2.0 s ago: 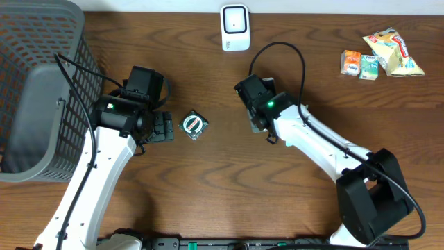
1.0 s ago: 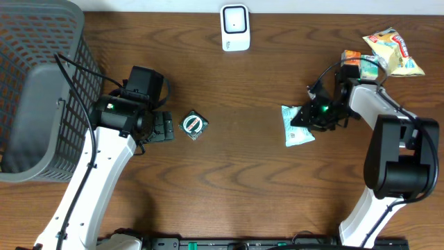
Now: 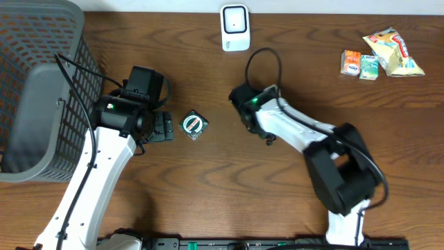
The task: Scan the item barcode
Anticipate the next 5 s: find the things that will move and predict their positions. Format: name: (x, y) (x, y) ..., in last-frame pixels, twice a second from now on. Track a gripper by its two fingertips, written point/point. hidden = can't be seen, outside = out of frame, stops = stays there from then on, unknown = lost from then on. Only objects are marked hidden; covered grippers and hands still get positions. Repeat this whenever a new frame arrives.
teal wipes packet: hidden (282, 131) (282, 131) (273, 104) (258, 59) (244, 14) hidden hidden hidden (370, 66) (370, 66)
robot's right gripper: (290, 120)/(290, 120) (259, 121)/(276, 116) (280, 121)/(292, 118) (284, 129)/(285, 129) (266, 62)/(266, 62) (251, 4)/(251, 4) (238, 17)/(238, 17) (245, 15)/(245, 15) (353, 29)/(353, 29) (355, 49)/(390, 54) (245, 64)/(272, 64)

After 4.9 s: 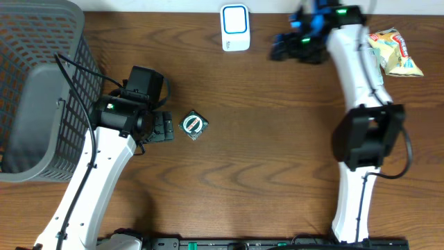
dark green square box with round label: (194, 125) (194, 125) (194, 125) (194, 125) (194, 125) (200, 119) (207, 113) (210, 112) (210, 117) (211, 122) (217, 126)
robot's right gripper: (267, 58)/(292, 60) (195, 101)/(221, 89) (188, 131)/(209, 113) (186, 130)/(204, 111) (189, 131)/(204, 116) (226, 125)/(244, 118) (197, 93)/(225, 88) (205, 122)/(220, 98) (199, 126)/(208, 102) (208, 130)/(215, 115) (212, 131)/(224, 124)

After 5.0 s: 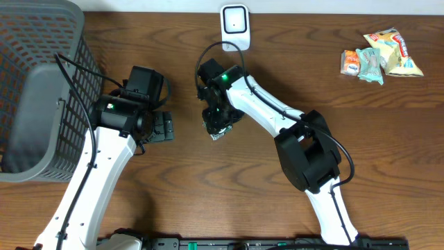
dark green square box with round label: (217, 126) (218, 110) (239, 62) (238, 60) (237, 55) (239, 19) (229, 5) (243, 6) hidden hidden hidden
robot's right gripper: (212, 131)/(224, 124) (213, 107)/(223, 110) (239, 55)/(241, 69) (239, 50)/(241, 67) (239, 47)/(240, 63) (242, 4)/(244, 16) (225, 4)/(240, 7) (240, 13)/(256, 15) (265, 11)/(281, 13) (380, 15)/(410, 27) (373, 36)/(409, 47)

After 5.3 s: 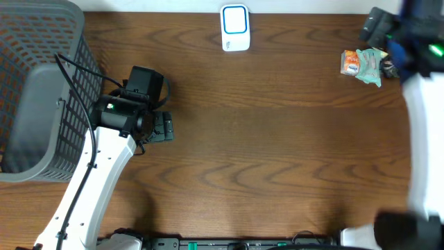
robot's right gripper: (375, 22)/(415, 40) (363, 121)/(410, 134) (376, 171)/(425, 186) (362, 148)/(412, 155) (335, 143)/(378, 143) (316, 142)/(356, 136) (310, 146)/(348, 138) (316, 143)/(353, 140) stops

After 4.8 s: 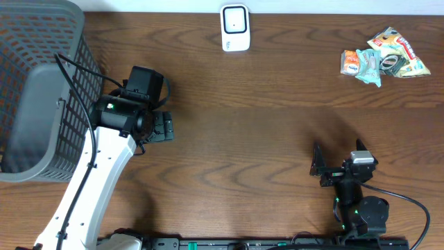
robot's left gripper: (122, 132)/(161, 129) (122, 132)/(161, 129) (122, 132)/(161, 129) (119, 132)/(159, 128) (115, 147)/(156, 142) (112, 163)/(153, 160) (106, 169)/(147, 165) (107, 149)/(148, 150) (107, 138)/(148, 141) (106, 133)/(147, 136) (104, 133)/(144, 134)

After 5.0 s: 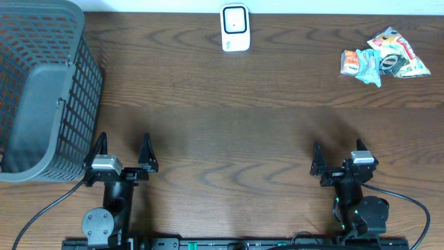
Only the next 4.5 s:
robot's left gripper: (104, 133)/(144, 134) (108, 134)/(147, 135) (116, 140)/(154, 142) (117, 140)/(155, 144) (111, 143)/(148, 142) (114, 143)/(151, 142) stops

